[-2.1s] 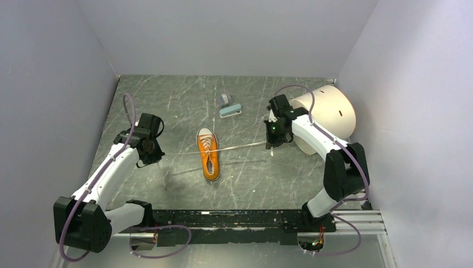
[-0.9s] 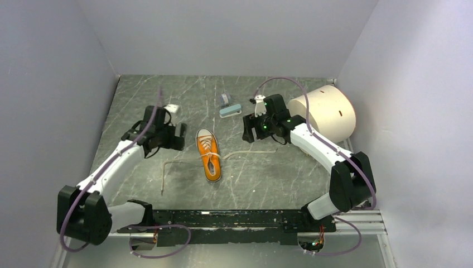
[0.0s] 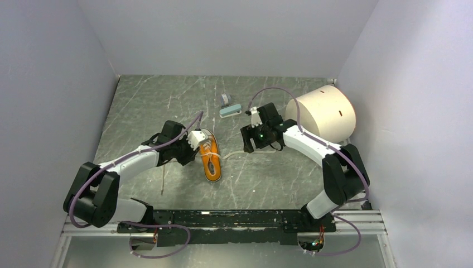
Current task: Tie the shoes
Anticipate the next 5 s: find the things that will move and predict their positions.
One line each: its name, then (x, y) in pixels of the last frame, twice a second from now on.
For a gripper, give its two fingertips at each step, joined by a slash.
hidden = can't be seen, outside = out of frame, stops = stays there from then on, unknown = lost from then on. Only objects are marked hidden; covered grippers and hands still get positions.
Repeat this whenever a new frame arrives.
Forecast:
robot's left gripper: (192, 155)/(195, 159) (192, 151)/(193, 151) (198, 146)/(198, 146) (206, 147)/(206, 147) (206, 147)/(206, 148) (207, 149)/(207, 150) (208, 149)/(209, 149) stops
robot's right gripper: (244, 150)/(258, 144) (249, 157)/(261, 149) (254, 150)/(254, 150) (228, 130)/(228, 130) (182, 132)/(182, 132) (187, 153)/(187, 153) (192, 141)/(199, 143) (217, 149)/(224, 142) (193, 172)/(194, 159) (192, 167)/(191, 157) (188, 172)/(188, 159)

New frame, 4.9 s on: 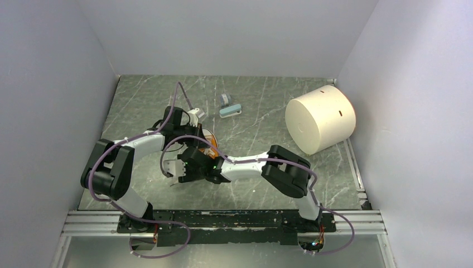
robot's left gripper: (210, 146)/(210, 146) (210, 146)/(210, 146) (209, 145)/(209, 146) (208, 144)/(208, 144) (208, 144)/(208, 144) (207, 146)/(207, 146) (206, 146)/(207, 146) (203, 149)/(204, 149) (199, 154)/(199, 154) (197, 155)/(197, 155) (193, 165)/(193, 165)
robot's right gripper: (189, 171)/(189, 159) (183, 174)/(185, 161) (179, 169)/(179, 168) (192, 159)/(192, 159) (227, 164)/(228, 164) (216, 161)/(223, 154) (214, 160)/(215, 159) (213, 162)/(216, 160) (215, 156)/(215, 156) stops

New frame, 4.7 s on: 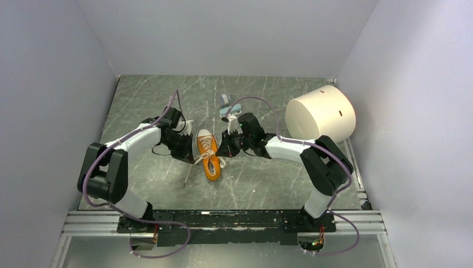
robot's left gripper: (194, 163)/(194, 163) (188, 163)/(194, 163) (196, 137)/(201, 139) (205, 148)/(209, 149) (207, 151)/(208, 151) (208, 150)/(208, 150) (208, 151)/(209, 151) (207, 152)/(210, 153) (208, 153)/(209, 153) (207, 148)/(207, 148) (207, 148)/(207, 148)
robot's right gripper: (216, 154)/(216, 154) (217, 155)/(217, 155) (218, 157)/(218, 157) (217, 156)/(217, 156) (217, 157)/(217, 156) (215, 154)/(215, 154) (211, 151)/(211, 151) (211, 151)/(211, 151) (211, 151)/(214, 150) (209, 147)/(210, 146) (208, 150)/(210, 149)

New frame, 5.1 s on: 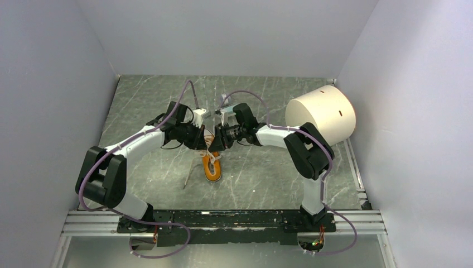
robot's left gripper: (207, 148)/(207, 148) (207, 148)/(207, 148) (210, 149)/(211, 149) (212, 150)/(212, 150) (212, 150)/(212, 150) (212, 150)/(212, 150) (212, 150)/(212, 150) (212, 150)/(212, 150) (202, 148)/(209, 150) (196, 154)/(201, 155) (196, 154)/(196, 154)
robot's right gripper: (208, 151)/(210, 149) (209, 148)/(209, 148) (209, 148)/(209, 148) (206, 151)/(210, 149) (218, 142)/(221, 140) (214, 149)/(216, 147) (211, 151)/(213, 149) (210, 151)/(211, 150) (210, 151)/(211, 150) stops

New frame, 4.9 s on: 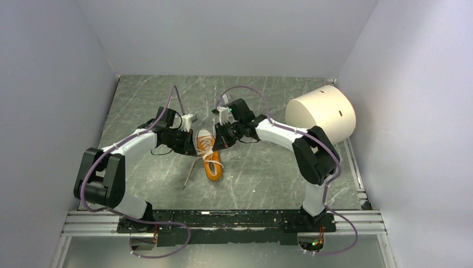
robot's left gripper: (196, 154)/(196, 154) (195, 155)/(195, 155) (195, 155)/(195, 155) (195, 155)/(195, 155) (195, 155)/(195, 155) (195, 155)/(195, 155) (192, 156)/(192, 156) (188, 161)/(189, 161) (189, 162)/(189, 162) (185, 164)/(185, 164) (182, 162)/(189, 161)
robot's right gripper: (213, 150)/(213, 150) (214, 154)/(214, 154) (214, 156)/(218, 155) (218, 147)/(222, 146) (214, 149)/(217, 148) (213, 149)/(214, 149) (214, 146)/(215, 146) (228, 144)/(228, 144) (235, 143)/(235, 143) (244, 141)/(244, 141) (226, 144)/(230, 144)

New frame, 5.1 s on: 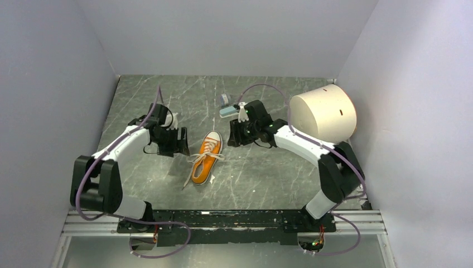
robot's left gripper: (174, 156)/(189, 154) (180, 143)/(195, 143) (189, 157)/(198, 157) (197, 164)/(202, 165) (195, 161)/(200, 162) (197, 162)/(198, 162) (188, 166)/(188, 166) (180, 180)/(180, 180) (173, 161)/(186, 158) (187, 157)/(197, 151) (191, 156)/(193, 155)
robot's right gripper: (228, 144)/(235, 142) (230, 142)/(240, 138) (219, 152)/(225, 149) (219, 153)/(225, 151) (222, 157)/(228, 155) (222, 159)/(228, 156) (215, 155)/(222, 156) (211, 149)/(218, 152) (209, 150)/(215, 152) (208, 151)/(213, 153) (210, 153)/(211, 153)

